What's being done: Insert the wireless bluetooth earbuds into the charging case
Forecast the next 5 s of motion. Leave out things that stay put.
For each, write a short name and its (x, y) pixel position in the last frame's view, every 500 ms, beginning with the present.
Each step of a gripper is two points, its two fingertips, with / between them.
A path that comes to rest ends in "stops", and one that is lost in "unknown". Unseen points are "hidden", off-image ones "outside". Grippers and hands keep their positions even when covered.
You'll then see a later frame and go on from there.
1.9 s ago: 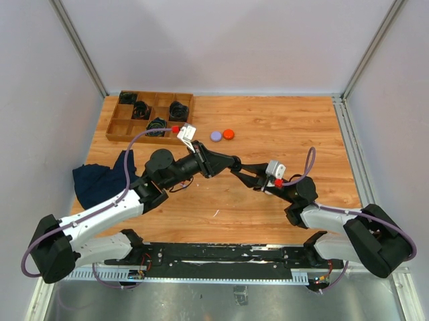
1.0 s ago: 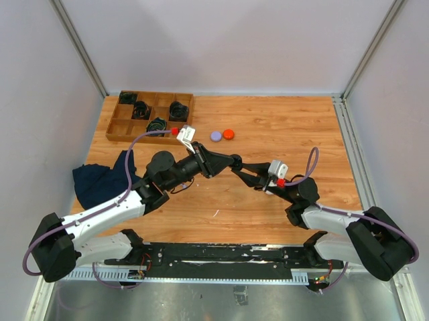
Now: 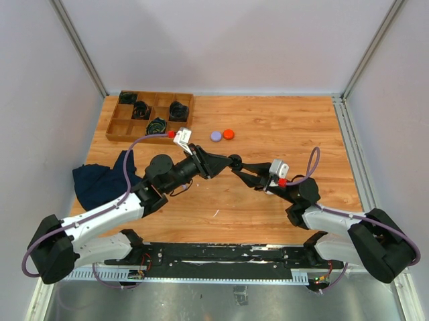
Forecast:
black charging case: (235, 162) (235, 162) (235, 164) (234, 168) (233, 171) stops
robot's left gripper: (227, 158)/(231, 159) (222, 159)/(228, 160) (202, 165)/(212, 165) (175, 175)/(187, 172) (152, 188)/(164, 182) (153, 192)/(165, 186) (151, 195)/(163, 189) (158, 194)/(170, 187) (158, 182)/(170, 177) (154, 185)/(163, 184) (154, 187)/(162, 186)
robot's right gripper: (232, 169)/(235, 163) (232, 169)/(235, 164) (233, 171)/(236, 165) (234, 175)/(236, 170) (231, 180)/(234, 174) stops

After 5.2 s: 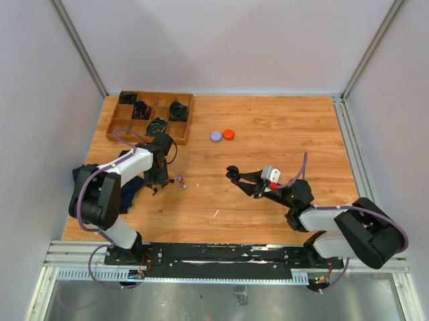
black earbud: (155, 191) (155, 191) (158, 193) (166, 192) (179, 184) (195, 171) (214, 168) (223, 168) hidden hidden hidden
robot's left gripper: (152, 187)/(161, 186) (153, 189)/(160, 188) (158, 190)/(162, 189) (165, 193)/(168, 192) (180, 176)/(183, 174) (194, 163)/(196, 163) (212, 165)/(214, 166) (223, 166)/(225, 167) (227, 164)/(229, 165) stops

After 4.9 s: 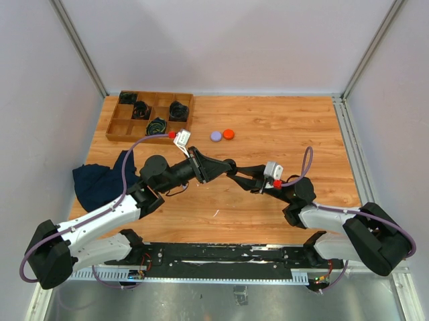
robot's left gripper: (229, 165)/(230, 165) (228, 164)/(229, 165) (227, 164)/(228, 165) (224, 164)/(226, 164) (223, 163)/(224, 163) (224, 164)/(227, 164) (225, 165)/(228, 166) (225, 165)/(228, 167) (217, 159)/(223, 162) (211, 165)/(218, 172) (220, 166)/(225, 169)

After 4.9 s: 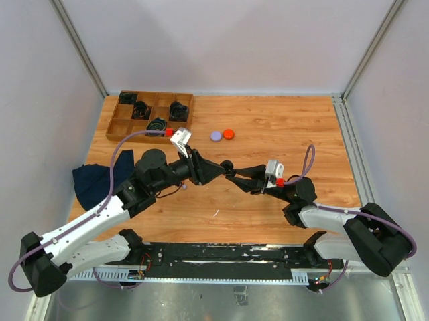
robot's left gripper: (220, 166)/(225, 169) (220, 167)/(225, 169) (221, 171)/(225, 172) (221, 175)/(226, 176) (228, 175)/(232, 177) (216, 166)/(221, 167) (220, 169)/(225, 170) (222, 170)/(225, 171) (222, 168)/(224, 170) (223, 167)/(225, 170) (219, 171)/(220, 174)

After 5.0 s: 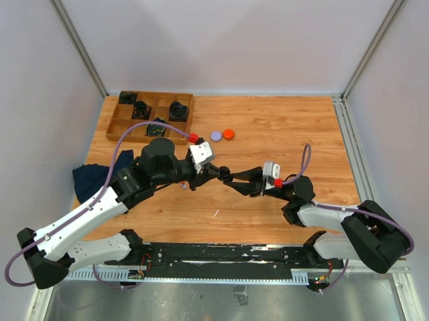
robot's left gripper: (219, 171)/(220, 174) (220, 173)/(221, 176) (220, 172)/(221, 176) (223, 174)/(224, 177) (223, 176)/(223, 179) (223, 173)/(224, 178) (222, 173)/(223, 179) (222, 171)/(225, 184) (221, 166)/(225, 180) (211, 172)/(217, 182) (210, 173)/(215, 183)

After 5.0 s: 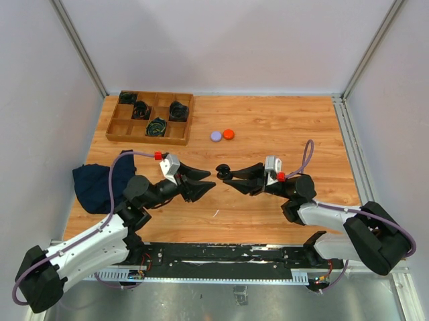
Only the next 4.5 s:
robot's left gripper: (210, 173)/(215, 182) (217, 172)/(220, 182) (220, 174)/(221, 181) (221, 174)/(222, 179) (219, 175)/(220, 180) (218, 177)/(219, 182) (217, 178)/(219, 183) (211, 170)/(216, 179) (212, 172)/(218, 173) (214, 170)/(220, 169)
robot's right gripper: (224, 179)/(225, 173) (224, 180)/(224, 173) (224, 181)/(224, 175) (223, 179)/(224, 173) (222, 180)/(223, 173) (221, 184)/(222, 174) (221, 184)/(221, 177) (222, 179)/(223, 172) (222, 170)/(224, 164) (218, 175)/(220, 169)

